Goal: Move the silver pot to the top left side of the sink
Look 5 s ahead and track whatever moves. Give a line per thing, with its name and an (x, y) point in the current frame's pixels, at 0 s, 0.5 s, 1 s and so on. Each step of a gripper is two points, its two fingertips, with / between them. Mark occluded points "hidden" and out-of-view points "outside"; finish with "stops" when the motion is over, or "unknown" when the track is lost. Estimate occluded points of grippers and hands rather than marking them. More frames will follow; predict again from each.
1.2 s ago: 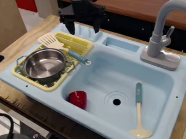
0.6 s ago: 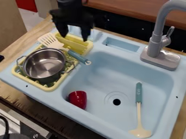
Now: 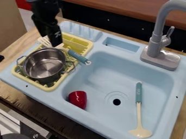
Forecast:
silver pot: (45, 66) (45, 66) (45, 66) (45, 66) (45, 66) (46, 66) (46, 65) (47, 65) (47, 61) (44, 46) (76, 31)
black robot gripper: (44, 36)/(57, 46) (38, 37)/(46, 48) (38, 41)/(44, 52) (41, 47)/(47, 59) (44, 52)/(49, 65) (46, 57)/(50, 66) (46, 59)/(50, 64) (46, 59)/(48, 62) (42, 55)/(44, 57) (38, 43)/(40, 44) (63, 34)/(66, 34)

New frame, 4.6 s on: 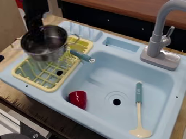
silver pot: (45, 43) (84, 28) (110, 29) (114, 35) (118, 40) (115, 42) (114, 43) stops
black robot gripper: (38, 41)/(40, 41) (70, 33)/(72, 33) (93, 35)/(96, 35) (95, 40)/(99, 40) (98, 45)/(102, 45) (96, 48)/(100, 47) (92, 46)/(99, 45) (87, 44)/(103, 44) (83, 38)/(105, 37) (80, 31)/(103, 32) (85, 35)/(104, 42)

